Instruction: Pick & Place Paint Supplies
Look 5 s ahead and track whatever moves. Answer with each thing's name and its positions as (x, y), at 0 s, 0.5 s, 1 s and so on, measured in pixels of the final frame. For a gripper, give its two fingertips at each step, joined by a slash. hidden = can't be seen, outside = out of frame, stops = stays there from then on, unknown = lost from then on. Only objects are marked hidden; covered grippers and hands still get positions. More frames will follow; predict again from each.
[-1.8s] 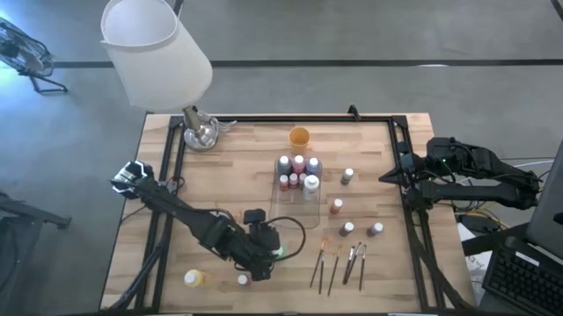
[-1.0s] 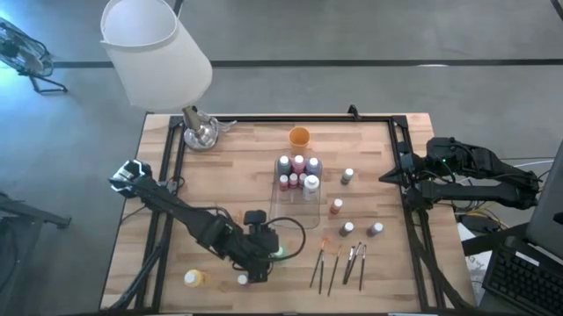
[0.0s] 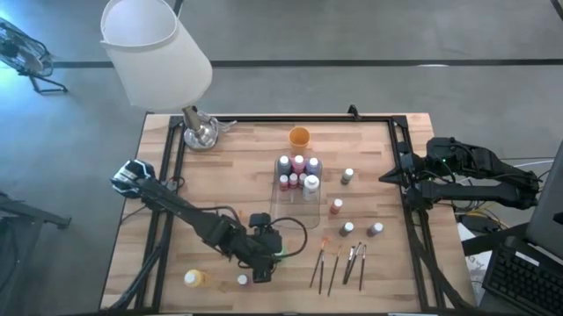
green paint bottle: (279, 255) (279, 255) (280, 255) (281, 255) (286, 237) (296, 204) (298, 188) stops
robot's left gripper: (279, 242)/(280, 259) (280, 241)/(280, 256) (280, 244)/(280, 252) (282, 245)/(282, 254) (285, 235)/(285, 245) (290, 194)/(292, 204) (291, 175)/(295, 184) (289, 174)/(293, 183) (288, 172)/(292, 180) (290, 177)/(294, 185) (292, 179)/(296, 187)

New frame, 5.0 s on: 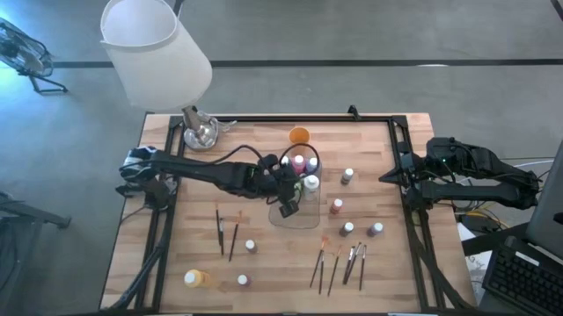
robot's left gripper: (292, 179)/(296, 187) (293, 177)/(296, 183) (296, 175)/(299, 182) (296, 177)/(299, 184) (296, 174)/(300, 185) (301, 169)/(305, 181) (306, 167)/(310, 180) (311, 182)/(314, 196) (311, 195)/(313, 210) (297, 216)/(297, 232) (282, 219)/(285, 235)

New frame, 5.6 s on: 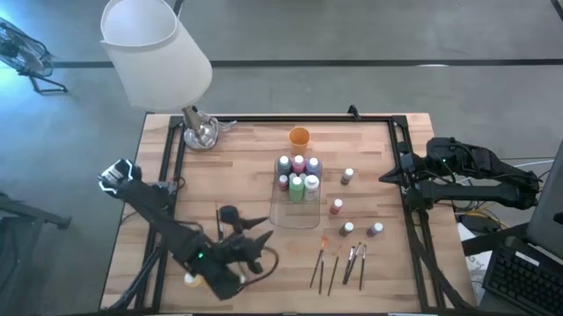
robot's left gripper: (266, 218)/(272, 231) (231, 240)/(239, 253) (218, 246)/(219, 263) (195, 249)/(188, 265) (188, 261)/(180, 276) (206, 254)/(202, 271) (210, 250)/(205, 277) (195, 260)/(190, 284) (191, 261)/(187, 285) (193, 267)/(190, 290) (196, 270)/(192, 292)

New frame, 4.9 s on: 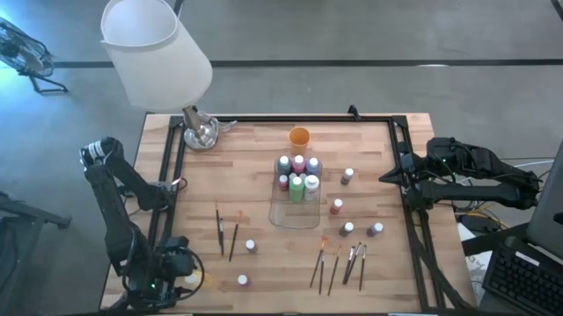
yellow paint bottle: (197, 278) (197, 278) (197, 278) (197, 278) (197, 277) (197, 276) (197, 276) (199, 276) (201, 269) (215, 253) (229, 223)
robot's left gripper: (196, 270)/(192, 292) (197, 269)/(193, 292) (196, 269)/(192, 292) (196, 270)/(192, 290) (197, 269)/(194, 284) (198, 271)/(196, 280) (198, 270)/(196, 279) (199, 271)/(197, 280) (203, 263)/(201, 272) (216, 248)/(215, 257) (230, 217)/(231, 226)

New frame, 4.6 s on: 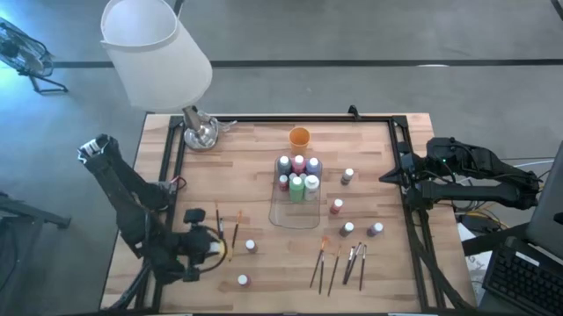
yellow paint bottle: (218, 249) (232, 216) (253, 192) (269, 183) (275, 185) stops
robot's left gripper: (219, 243)/(219, 252) (233, 209)/(235, 218) (253, 184)/(255, 193) (264, 172)/(267, 180) (270, 174)/(274, 182) (275, 175)/(279, 183) (278, 179)/(282, 186) (277, 178)/(281, 185) (279, 177)/(282, 183) (279, 173)/(283, 181) (279, 173)/(284, 186)

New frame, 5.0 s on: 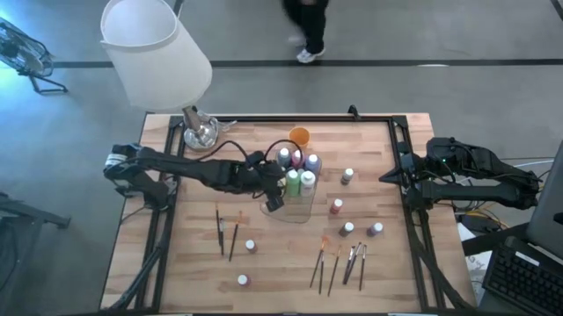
green paint bottle: (293, 183) (293, 183) (292, 183) (292, 183) (292, 183) (292, 183) (291, 184) (291, 186) (291, 189) (291, 192) (291, 196)
yellow paint bottle: (278, 183) (278, 183) (277, 183) (277, 183) (277, 184) (277, 184) (276, 185) (276, 187) (276, 191) (276, 195) (276, 199)
clear plastic bin: (292, 188) (292, 188) (292, 188) (292, 188) (292, 188) (291, 189) (291, 189) (290, 191) (290, 194) (291, 197) (291, 201)
dark blue-gray paint bottle: (284, 160) (284, 160) (284, 160) (284, 160) (284, 160) (284, 160) (283, 160) (283, 162) (281, 166) (279, 169) (279, 174)
magenta paint bottle: (298, 161) (298, 161) (298, 161) (298, 161) (298, 161) (297, 161) (297, 162) (296, 163) (295, 166) (294, 169) (293, 173)
purple paint bottle: (311, 165) (311, 165) (311, 165) (311, 165) (311, 165) (311, 165) (311, 166) (310, 167) (309, 170) (308, 172) (307, 176)
large white paint bottle: (307, 183) (307, 183) (307, 183) (307, 183) (307, 184) (306, 184) (306, 185) (305, 186) (305, 189) (305, 192) (305, 195)
small red paint bottle: (281, 175) (281, 175) (281, 175) (281, 175) (281, 175) (281, 175) (281, 175) (280, 177) (279, 180) (278, 184) (278, 189)
small pink paint bottle: (291, 174) (291, 174) (291, 174) (291, 174) (291, 174) (291, 175) (290, 175) (290, 177) (288, 180) (288, 183) (288, 187)
small white-capped paint bottle: (301, 176) (301, 176) (301, 176) (301, 176) (301, 177) (300, 177) (299, 177) (299, 179) (298, 182) (297, 185) (297, 188)
robot's left gripper: (279, 173)/(284, 186) (274, 176)/(277, 191) (268, 210)/(266, 225) (270, 215)/(268, 227) (271, 210)/(269, 222) (268, 210)/(266, 222) (267, 212)/(266, 224) (268, 220)/(267, 231) (275, 226)/(273, 237) (280, 232)/(278, 243) (285, 238)/(283, 249)

